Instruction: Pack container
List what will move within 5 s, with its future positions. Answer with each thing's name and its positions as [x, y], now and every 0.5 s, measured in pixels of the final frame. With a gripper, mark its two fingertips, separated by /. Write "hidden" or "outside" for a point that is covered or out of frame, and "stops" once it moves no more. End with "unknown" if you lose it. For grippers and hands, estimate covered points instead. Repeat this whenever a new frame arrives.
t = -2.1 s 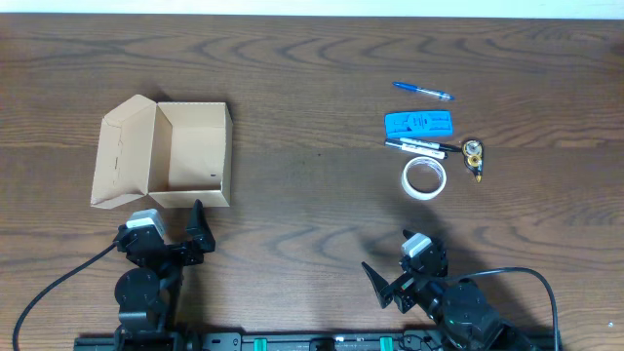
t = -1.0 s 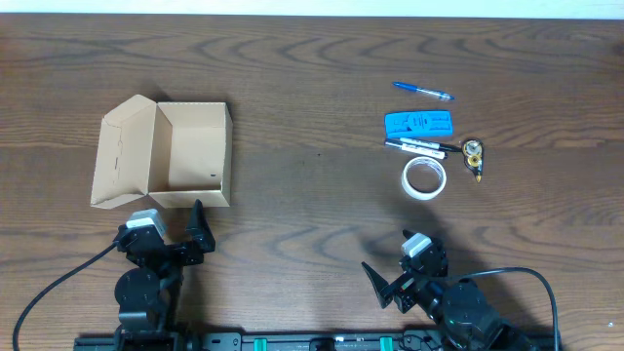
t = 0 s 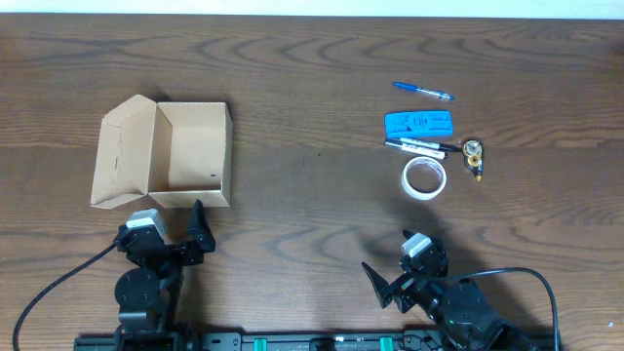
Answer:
open cardboard box: [163, 153] [163, 153] [163, 153] [163, 153] [163, 153] [166, 150] [210, 126] [278, 111] [324, 127] [330, 140] [331, 148]
robot's left gripper: [152, 208]/[199, 202] [162, 206]/[208, 201] [150, 164]/[201, 158] [193, 141]/[240, 146] [207, 153]/[250, 158] [224, 165]/[239, 167] [244, 142]/[245, 142] [308, 160]/[308, 160] [317, 182]/[317, 183] [317, 187]/[317, 189] [319, 158]/[321, 203]

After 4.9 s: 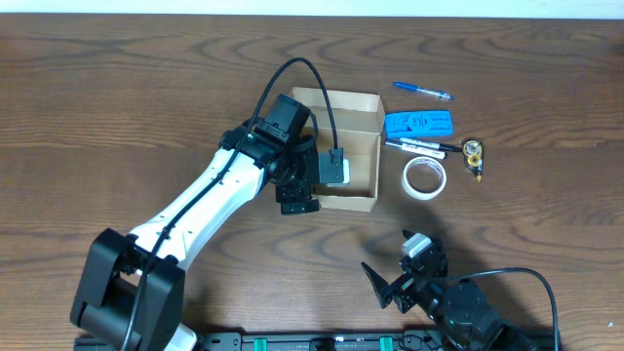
robot's left gripper: [319, 160]/[319, 205] [302, 124]/[323, 173] [246, 122]/[289, 147] [225, 168]/[273, 191] [209, 210]/[256, 244] stops
robot's right gripper: [364, 265]/[403, 234] [364, 265]/[402, 234] [364, 265]/[403, 234] [364, 265]/[403, 234] [364, 264]/[403, 234] [357, 268]/[392, 243] [369, 262]/[405, 256] [387, 231]/[433, 232] [418, 162]/[467, 167] [422, 129]/[471, 132] [429, 120]/[476, 107]

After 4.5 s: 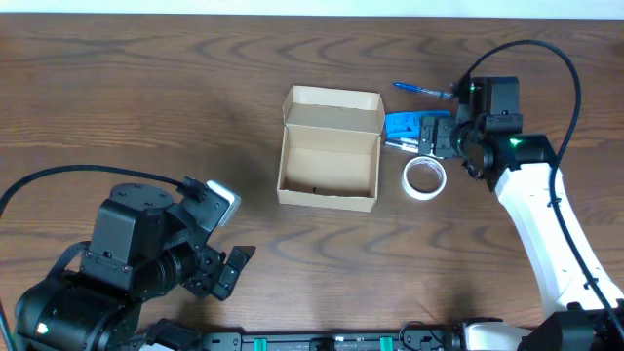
blue rectangular eraser: [418, 124] [418, 124] [418, 124] [418, 124] [418, 124] [418, 123] [418, 122] [419, 120] [419, 119] [416, 116] [400, 108]
robot's right gripper: [422, 129]/[471, 132] [429, 120]/[476, 107] [429, 107]/[460, 77] [428, 117]/[448, 84] [422, 124]/[433, 87] [419, 135]/[425, 102] [416, 134]/[421, 105] [412, 128]/[414, 110] [411, 128]/[414, 110] [412, 125]/[416, 108] [424, 100]/[433, 80]

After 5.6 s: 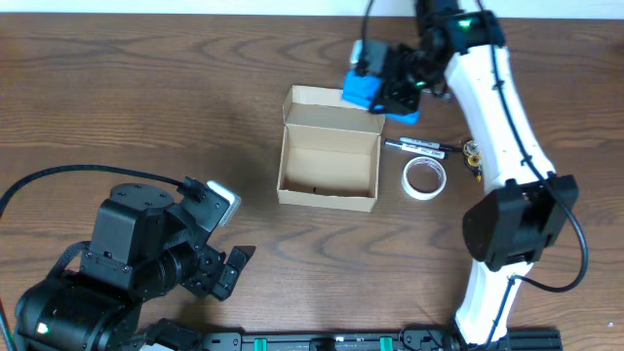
blue rectangular eraser: [381, 98] [342, 128] [326, 153] [322, 168] [321, 174] [320, 182] stops
robot's right gripper: [365, 111]/[371, 89] [314, 146]/[317, 123] [317, 167]/[319, 146] [314, 180]/[316, 159] [314, 187]/[316, 166] [311, 195]/[314, 166] [310, 157]/[316, 123] [377, 130]/[398, 96] [426, 117]/[459, 92] [418, 156]/[449, 142] [425, 170]/[459, 163]

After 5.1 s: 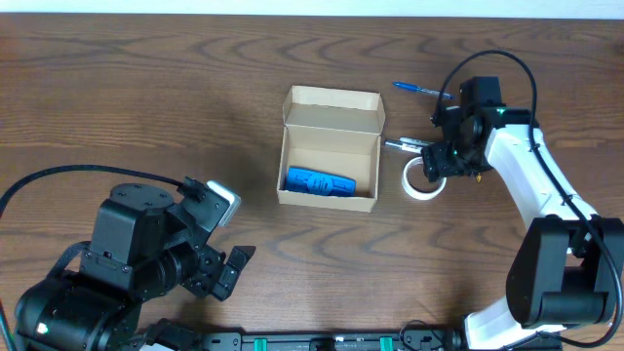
white tape roll: [424, 178] [424, 178] [424, 178] [424, 178] [424, 178] [424, 178] [421, 179] [419, 172] [424, 150] [395, 106] [347, 96]
robot's right gripper: [426, 172]/[461, 166] [430, 185]/[456, 182] [431, 180]/[452, 178] [430, 178]/[451, 176] [427, 172]/[448, 171] [426, 181]/[445, 180] [428, 181]/[442, 181] [434, 181]/[436, 180] [441, 155]/[442, 155] [420, 93]/[421, 93] [358, 86]/[359, 85]

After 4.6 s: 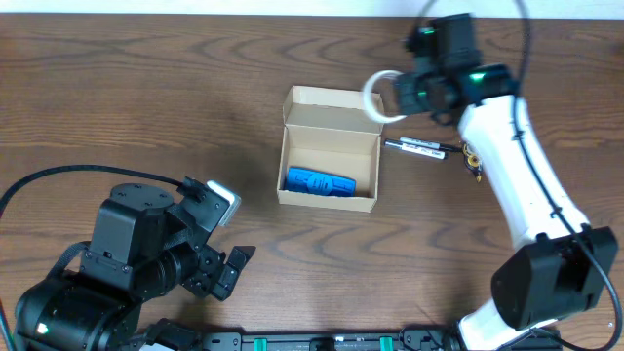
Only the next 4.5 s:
white tape roll: [388, 97] [336, 96] [316, 142] [314, 158] [317, 154] [315, 156] [313, 159] stops
robot's right gripper: [398, 92]/[399, 91] [353, 94]/[354, 94] [334, 136]/[335, 135] [333, 154]/[334, 154] [336, 152]/[337, 152] [332, 152]/[333, 152] [325, 152]/[339, 152] [327, 160]/[339, 160] [346, 148]/[360, 148] [376, 163]/[390, 165]

